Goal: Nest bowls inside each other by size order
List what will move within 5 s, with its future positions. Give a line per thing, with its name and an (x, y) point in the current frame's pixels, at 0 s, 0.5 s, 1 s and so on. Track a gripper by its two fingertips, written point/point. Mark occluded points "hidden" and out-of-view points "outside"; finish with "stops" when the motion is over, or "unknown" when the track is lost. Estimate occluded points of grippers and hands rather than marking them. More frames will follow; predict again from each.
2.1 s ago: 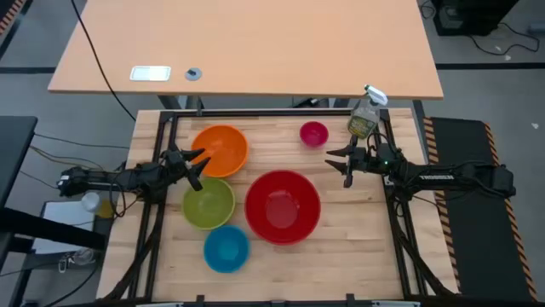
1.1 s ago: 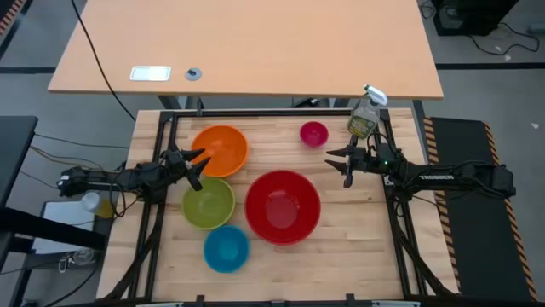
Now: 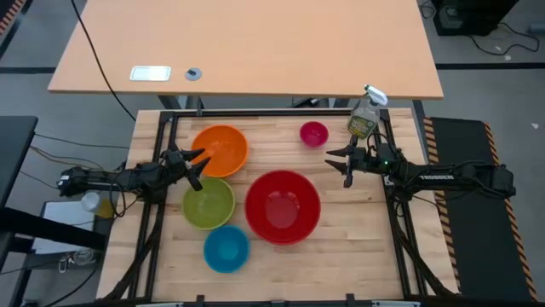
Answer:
robot's left gripper: (205, 150)/(210, 158) (199, 142)/(200, 146) (198, 141)/(195, 142) (187, 135)/(183, 138) (188, 138)/(188, 140) (197, 143)/(201, 146) (209, 148)/(215, 152) (208, 143)/(215, 145) stops
robot's right gripper: (325, 159)/(326, 153) (328, 153)/(329, 146) (351, 121)/(349, 120) (331, 119)/(329, 120) (296, 115)/(298, 114) (277, 123)/(281, 121) (272, 142)/(276, 138) (249, 143)/(256, 137) (238, 147)/(247, 141) (240, 148)/(246, 145) (246, 144)/(246, 144)

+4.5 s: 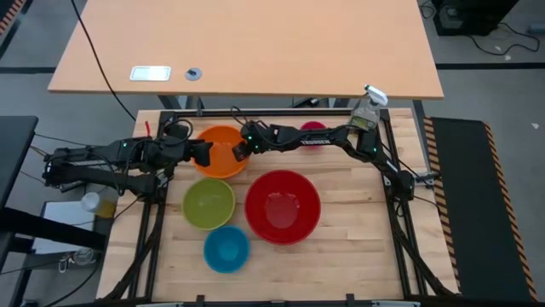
orange bowl: (221, 152) (227, 154) (227, 154) (237, 145) (255, 158) (271, 184) (277, 195) (283, 207) stops
robot's left gripper: (205, 140)/(212, 143) (205, 141)/(213, 144) (206, 145)/(213, 149) (207, 150)/(214, 156) (220, 150)/(223, 157) (234, 163)/(237, 171) (247, 179)/(250, 186) (248, 178)/(251, 185) (242, 171)/(245, 178) (212, 179)/(218, 183) (201, 182)/(206, 189)
robot's right gripper: (240, 148)/(246, 145) (246, 144)/(246, 144) (246, 144)/(246, 144) (253, 131)/(254, 131) (268, 138)/(268, 137) (283, 169)/(283, 168) (288, 181)/(289, 181) (289, 184)/(290, 182) (290, 180)/(295, 172) (291, 156)/(296, 147) (287, 153)/(291, 144)

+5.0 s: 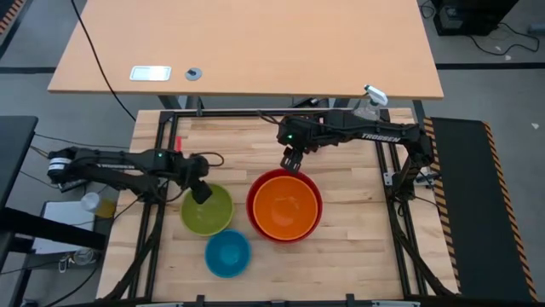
green bowl: (207, 209) (207, 208) (211, 203) (235, 199) (263, 196) (278, 207) (284, 208) stops
robot's left gripper: (201, 182)/(206, 189) (201, 186)/(203, 190) (202, 187)/(202, 187) (209, 172)/(209, 172) (258, 172)/(258, 172) (280, 189)/(280, 189) (283, 179)/(284, 185) (281, 172)/(283, 184) (273, 199)/(271, 209) (236, 206)/(235, 215) (220, 227)/(221, 235)
robot's right gripper: (287, 153)/(291, 144) (285, 147)/(290, 138) (286, 146)/(290, 138) (297, 141)/(302, 133) (319, 147)/(325, 141) (330, 140)/(336, 135) (329, 143)/(335, 138) (329, 142)/(335, 137) (329, 142)/(334, 137) (328, 142)/(333, 137) (320, 144)/(326, 138)

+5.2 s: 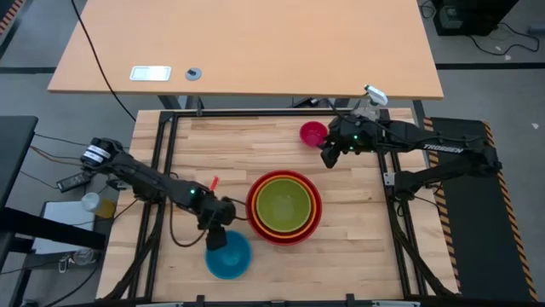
blue bowl: (228, 255) (227, 253) (232, 247) (257, 223) (281, 201) (283, 205) stops
small pink bowl: (313, 134) (313, 134) (313, 134) (313, 134) (313, 134) (313, 134) (313, 134) (313, 134) (313, 134) (317, 133) (308, 149)
robot's left gripper: (222, 229)/(223, 238) (223, 236)/(223, 237) (222, 244)/(222, 244) (253, 201)/(253, 201) (275, 189)/(275, 189) (276, 189)/(277, 191) (274, 182)/(278, 191) (274, 170)/(276, 179) (257, 159)/(261, 166) (250, 151)/(254, 159) (250, 151)/(254, 158)

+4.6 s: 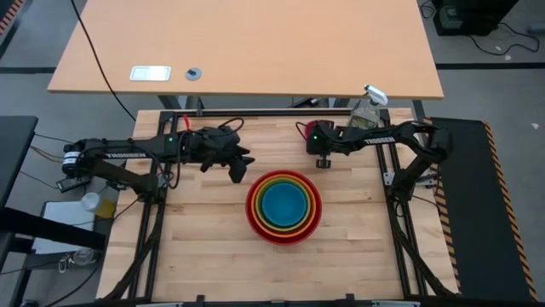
small pink bowl: (318, 133) (306, 153) (293, 173) (283, 191) (281, 200) stops
robot's left gripper: (250, 151)/(254, 159) (249, 151)/(254, 158) (249, 148)/(254, 155) (251, 149)/(255, 155) (252, 146)/(256, 152) (249, 148)/(253, 155) (241, 148)/(243, 157) (240, 156)/(242, 164) (226, 161)/(227, 167) (214, 161)/(214, 165) (212, 165)/(212, 168)
robot's right gripper: (316, 147)/(316, 144) (316, 151)/(316, 150) (306, 173)/(305, 173) (281, 212)/(281, 211) (285, 220)/(284, 219) (287, 221)/(286, 211) (292, 202)/(293, 191) (316, 170)/(319, 162) (339, 158)/(340, 153) (345, 155)/(345, 152) (340, 158)/(340, 157)

